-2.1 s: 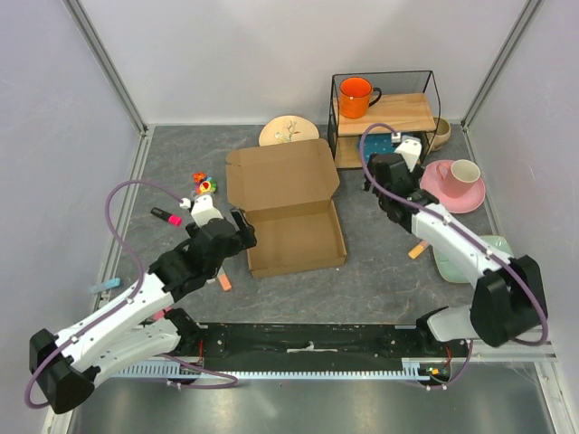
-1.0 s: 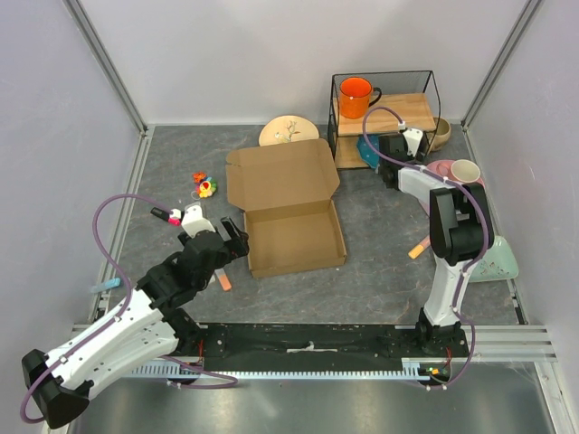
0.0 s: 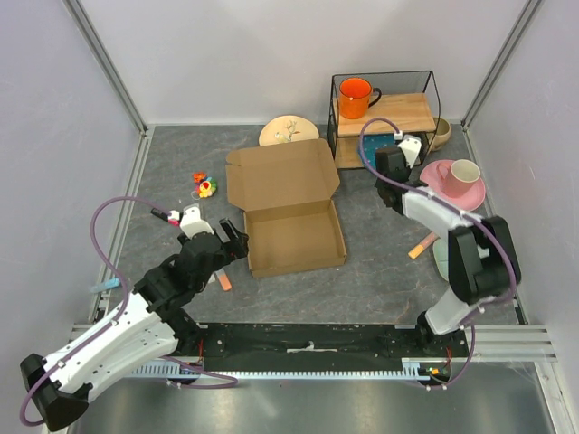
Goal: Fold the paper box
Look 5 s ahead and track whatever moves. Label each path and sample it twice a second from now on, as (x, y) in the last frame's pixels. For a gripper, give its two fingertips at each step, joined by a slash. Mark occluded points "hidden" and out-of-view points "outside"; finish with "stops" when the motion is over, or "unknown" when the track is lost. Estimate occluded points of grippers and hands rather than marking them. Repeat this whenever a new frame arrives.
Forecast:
small blue-capped bottle: hidden hidden hidden (303, 246) (303, 246) (303, 246) (303, 246) hidden (284, 241) stops
robot's left gripper: (218, 244)/(244, 235) (218, 245)/(244, 236) (217, 250)/(244, 241) (216, 249)/(243, 240) (209, 211)/(233, 195) (215, 206)/(237, 190) (213, 226)/(235, 212) (213, 231)/(235, 216) (213, 232)/(234, 217) (211, 197)/(234, 183) (210, 207)/(232, 191)
robot's right gripper: (388, 179)/(396, 181) (329, 197)/(338, 197) (299, 237)/(306, 235) (295, 228)/(316, 222) (337, 209)/(359, 211) (324, 219)/(343, 218) (307, 237)/(313, 234) (293, 250)/(301, 247) (288, 242)/(306, 234) (320, 212)/(341, 208) (334, 184)/(359, 186)

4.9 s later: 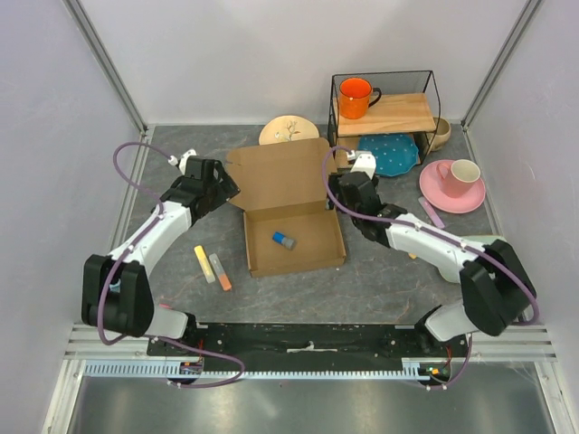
brown cardboard box: (288, 207) (288, 207) (288, 207) (285, 210) (302, 238) (306, 243) (311, 248) (313, 250) (313, 250) (313, 251) (311, 234)
small blue-capped bottle: (284, 241) (284, 241) (284, 241) (282, 241) (305, 265) (296, 288) (285, 312) (281, 321) (281, 321) (282, 323) (278, 306)
robot's left gripper: (212, 205)/(234, 190) (205, 213)/(228, 197) (203, 219)/(227, 203) (202, 221)/(226, 206) (203, 219)/(226, 204) (223, 226)/(244, 214) (237, 218)/(255, 210) (244, 226)/(258, 221) (253, 228)/(256, 227) (256, 227)/(264, 225) (260, 228)/(260, 228)
robot's right gripper: (332, 194)/(357, 194) (329, 171)/(352, 173) (319, 162)/(339, 163) (325, 168)/(328, 168) (340, 188)/(340, 188) (356, 198)/(356, 198) (357, 203)/(357, 203) stops

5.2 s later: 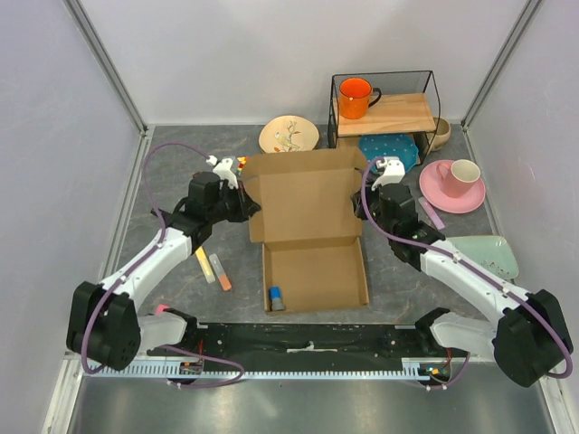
brown cardboard box: (309, 227) (310, 214) (310, 214) (309, 217) (307, 221) (307, 223) (307, 221) (307, 222) (308, 223) stops
small blue-capped bottle: (276, 298) (291, 280) (306, 266) (318, 254) (329, 242) (336, 235) (338, 238) (338, 240) (337, 242) (328, 256) (321, 263)
robot's left gripper: (259, 207)/(259, 207) (260, 197)/(260, 197) (260, 193)/(260, 193) (258, 198)/(258, 198) (257, 199)/(257, 199) (255, 198)/(255, 198) (248, 198)/(258, 202) (236, 200)/(260, 209) (248, 203)/(262, 209) (250, 201)/(258, 205) (259, 204)/(259, 204)
robot's right gripper: (353, 195)/(358, 195) (347, 193)/(367, 192) (352, 197)/(375, 195) (354, 195)/(377, 191) (353, 197)/(370, 194) (358, 202)/(359, 201) (361, 209)/(361, 209) stops

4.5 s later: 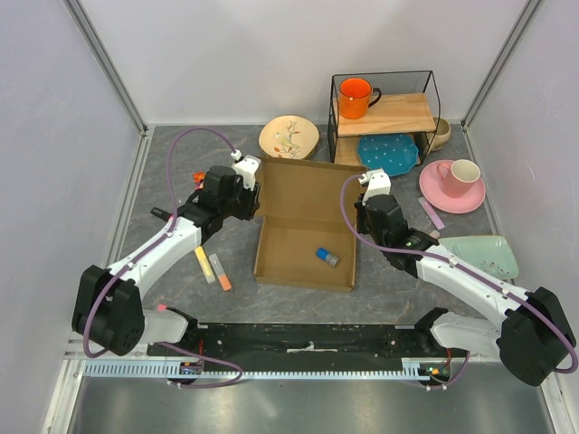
brown cardboard box: (308, 223) (307, 227) (306, 231) (305, 234) (306, 237) (307, 241) (309, 248) (311, 256) (314, 258) stops
small blue-capped bottle: (327, 257) (320, 264) (313, 271) (308, 276) (308, 277) (309, 278) (312, 281) (317, 281) (326, 272) (334, 259) (336, 242)
robot's left gripper: (250, 202)/(258, 205) (259, 205)/(259, 205) (261, 213)/(261, 213) (258, 211)/(258, 211) (259, 213)/(259, 213) (262, 218)/(262, 218) (261, 228)/(261, 227) (261, 237)/(263, 236) (269, 240)/(271, 240) (272, 251)/(274, 251) (270, 253)/(272, 253)
robot's right gripper: (361, 210)/(361, 210) (361, 211)/(361, 211) (362, 212)/(362, 212) (357, 216)/(357, 216) (357, 217)/(357, 217) (357, 218)/(357, 218) (358, 227)/(358, 227) (360, 238)/(360, 238) (363, 240)/(363, 240) (364, 246)/(368, 246) (356, 254)/(374, 255)

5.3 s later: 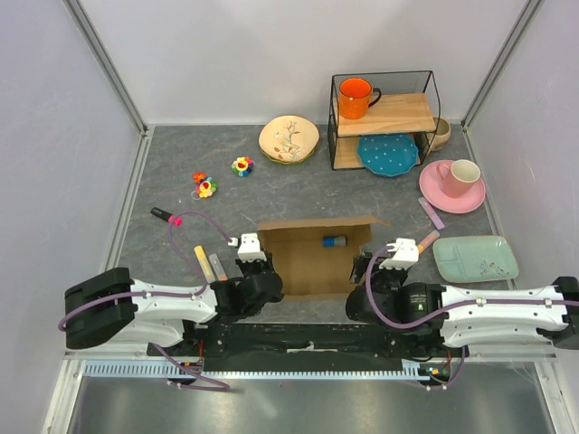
brown cardboard box: (317, 258) (314, 255) (306, 259) (294, 259) (292, 264) (290, 266) (292, 272) (296, 275) (302, 276) (313, 260) (321, 241)
small blue-capped bottle: (335, 241) (333, 242) (330, 246) (323, 246) hidden hidden hidden hidden hidden hidden hidden
robot's left gripper: (267, 253)/(269, 253) (265, 252)/(270, 251) (257, 257)/(264, 255) (247, 258)/(255, 255) (234, 261)/(242, 259) (200, 243)/(209, 240) (241, 252)/(263, 251) (238, 259)/(262, 257) (249, 262)/(273, 259) (270, 248)/(289, 243) (257, 232)/(279, 226)
robot's right gripper: (357, 255)/(383, 257) (344, 260)/(377, 254) (327, 261)/(364, 247) (334, 252)/(371, 239) (323, 235)/(363, 228) (308, 236)/(339, 229) (311, 272)/(333, 264) (320, 261)/(352, 257) (340, 270)/(368, 272) (348, 243)/(370, 252) (346, 225)/(368, 234)

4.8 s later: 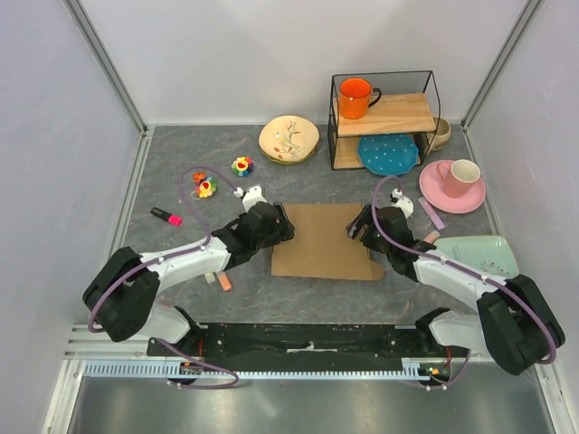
robot's left gripper: (271, 233)/(291, 227) (254, 236)/(276, 230) (259, 256)/(281, 248) (257, 269)/(271, 254) (258, 268)/(274, 252) (264, 241)/(280, 227) (241, 235)/(258, 225) (253, 248)/(279, 254) (234, 252)/(260, 259) (237, 269)/(257, 271) (248, 263)/(267, 266)
robot's right gripper: (350, 227)/(371, 237) (345, 224)/(367, 233) (345, 225)/(368, 235) (346, 225)/(368, 235) (347, 231)/(366, 241) (353, 235)/(370, 245) (349, 236)/(366, 247) (346, 233)/(362, 244) stops

